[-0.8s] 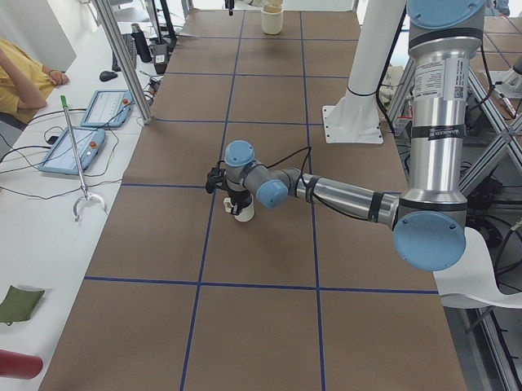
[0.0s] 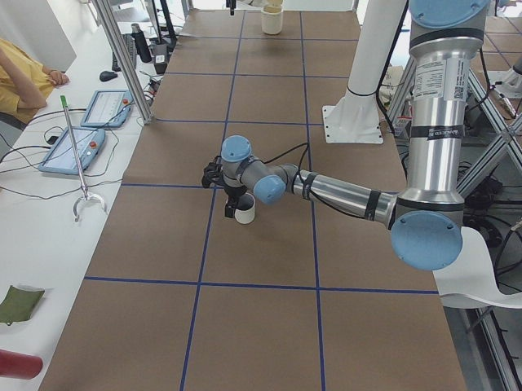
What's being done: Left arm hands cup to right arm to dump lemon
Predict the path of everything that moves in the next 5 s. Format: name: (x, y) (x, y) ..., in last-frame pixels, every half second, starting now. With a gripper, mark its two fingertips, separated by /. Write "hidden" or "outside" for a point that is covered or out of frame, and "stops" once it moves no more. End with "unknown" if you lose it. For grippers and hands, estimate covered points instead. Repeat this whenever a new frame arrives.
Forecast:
robot's left gripper: (232, 215)/(239, 197) (214, 243)/(226, 221) (223, 280)/(236, 252) (229, 288)/(241, 260) (230, 281)/(239, 252) (234, 285)/(242, 256) stops
robot's right gripper: (233, 16)/(229, 9) (234, 12)/(231, 5) (242, 7)/(238, 0) (251, 11)/(247, 3) (252, 11)/(248, 4) stops

